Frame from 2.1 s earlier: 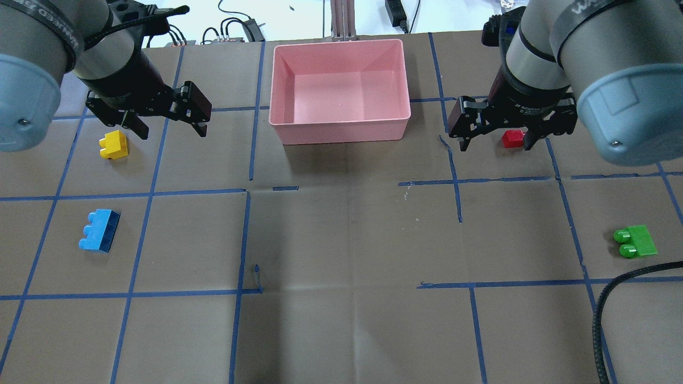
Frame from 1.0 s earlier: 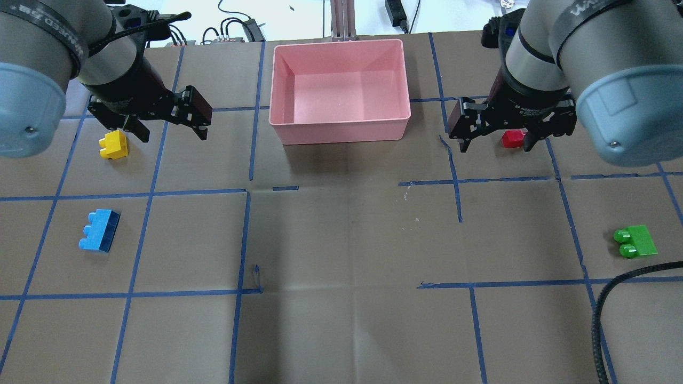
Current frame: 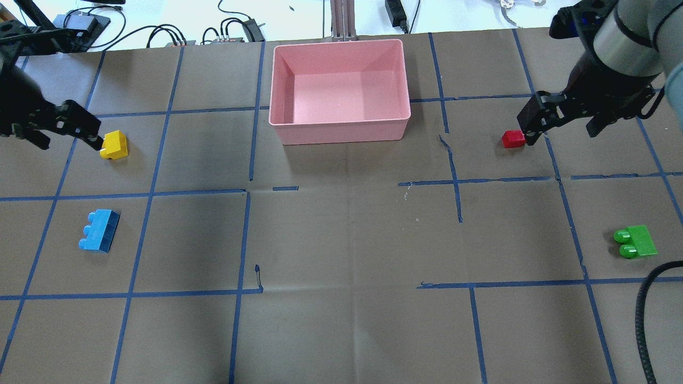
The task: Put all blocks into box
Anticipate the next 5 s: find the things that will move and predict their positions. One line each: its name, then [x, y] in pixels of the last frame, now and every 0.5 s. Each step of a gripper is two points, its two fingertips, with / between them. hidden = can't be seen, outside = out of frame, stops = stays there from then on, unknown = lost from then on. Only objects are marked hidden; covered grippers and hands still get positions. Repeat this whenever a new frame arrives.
blue block: [99, 230] [99, 230] [99, 230] [99, 230] [99, 230] [99, 230] [99, 230] [99, 230] [99, 230] [88, 215] [72, 166]
robot's left gripper: [53, 147]/[102, 147] [14, 195]/[54, 196] [56, 219]/[90, 219] [79, 223]/[111, 221] [86, 227]/[117, 225] [88, 229]/[118, 227] [88, 228]/[117, 227] [90, 228]/[116, 226] [93, 227]/[114, 226] [82, 212]/[104, 212] [67, 163]/[92, 165]
robot's right gripper: [530, 141]/[586, 134] [604, 155]/[657, 150] [609, 182]/[656, 179] [619, 205]/[665, 203] [625, 211]/[668, 210] [614, 219]/[657, 218] [611, 224]/[652, 223] [612, 227]/[653, 226] [610, 230]/[651, 229] [613, 230]/[647, 229] [615, 231]/[642, 230]

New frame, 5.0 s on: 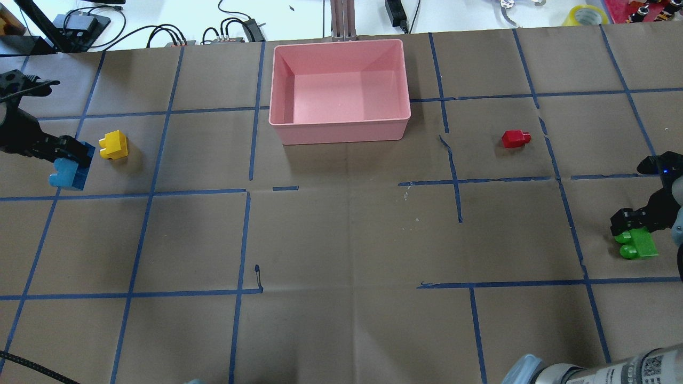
blue block: [72, 165] [142, 124] [213, 83] [276, 72] [296, 82] [310, 94] [322, 105] stops
green block: [636, 243] [645, 205] [655, 166] [630, 139] [576, 113] [518, 88] [463, 64] [427, 58] [391, 51] [357, 45] [361, 60]
robot's left gripper: [67, 162]/[92, 164] [118, 103]/[145, 105] [202, 75]/[229, 74] [266, 68]/[292, 65] [300, 80]/[324, 76] [296, 74]/[329, 68] [214, 48]/[254, 43] [88, 85]/[127, 79] [36, 126]/[73, 119] [44, 136]/[80, 126] [87, 132]/[120, 121]
robot's right gripper: [615, 231]/[643, 230] [634, 212]/[664, 212] [632, 155]/[664, 157] [607, 123]/[639, 127] [556, 95]/[584, 105] [503, 64]/[528, 78] [444, 36]/[467, 55] outside/[392, 16] [349, 13]/[371, 28] [347, 35]/[374, 50] [359, 31]/[395, 45]

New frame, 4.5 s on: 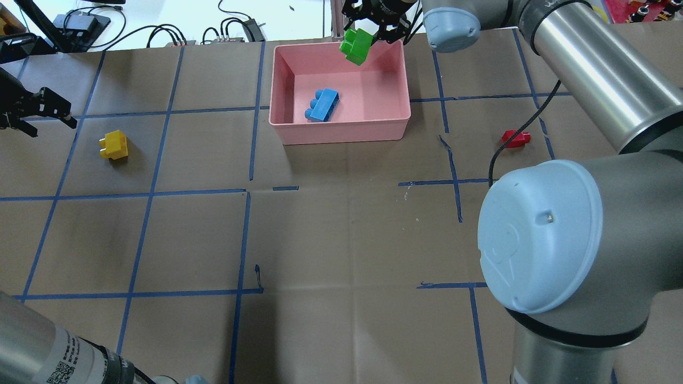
green block: [356, 45] [361, 59] [365, 74] [369, 88] stops
yellow block: [113, 145] [113, 145] [113, 145] [113, 145] [113, 146] [113, 147] [113, 144] [116, 122] [118, 99] [177, 79] [260, 59]
robot's left gripper: [44, 136]/[80, 126] [86, 131]/[119, 121] [102, 137]/[136, 126] [86, 147]/[121, 137] [89, 153]/[122, 143] [93, 153]/[125, 143] [104, 152]/[125, 144] [98, 143]/[120, 136] [95, 111]/[119, 105] [179, 74]/[204, 73] [262, 58]/[287, 60]
robot's right gripper: [347, 35]/[373, 50] [358, 31]/[394, 45] [409, 36]/[450, 43] [504, 68]/[548, 72] [513, 108]/[553, 112] [504, 132]/[542, 132] [501, 137]/[538, 135] [500, 138]/[536, 136] [498, 139]/[534, 137] [499, 141]/[531, 139] [503, 140]/[525, 138]

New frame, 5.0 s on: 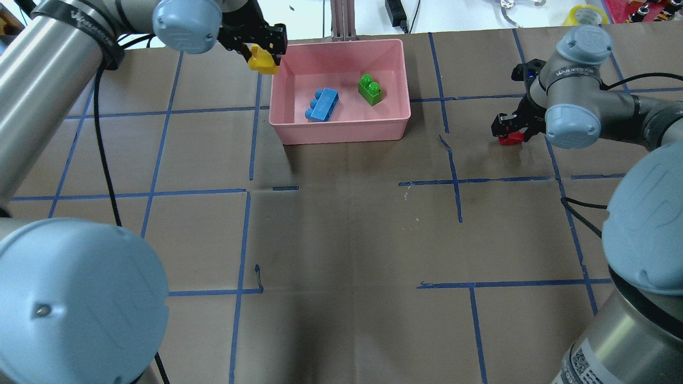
yellow block: [261, 59] [281, 77] [296, 91] stops
red block: [512, 137] [512, 134] [512, 133] [511, 132] [505, 115] [455, 68] [401, 37] [347, 67] [333, 79] stops
robot's left gripper: [263, 58]/[288, 60] [284, 66]/[310, 67] [260, 52]/[298, 53] [211, 54]/[256, 54] [194, 98]/[241, 103] [163, 111]/[212, 117] [145, 114]/[197, 120] [149, 116]/[200, 121] stops
robot's right gripper: [504, 139]/[524, 138] [512, 133]/[520, 133] [512, 132]/[520, 132] [516, 135]/[518, 135] [517, 118]/[519, 118] [468, 69]/[470, 70] [379, 29]/[381, 30] [349, 34]/[358, 39] [341, 30]/[373, 46] [377, 45]/[416, 56] [429, 85]/[477, 90]

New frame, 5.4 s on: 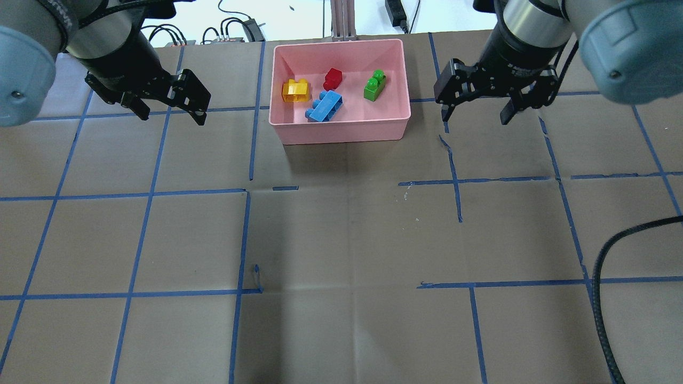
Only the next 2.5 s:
robot's right gripper: [455, 137]/[511, 140] [483, 192]/[545, 191] [484, 202]/[546, 201] [476, 200]/[537, 202] stops

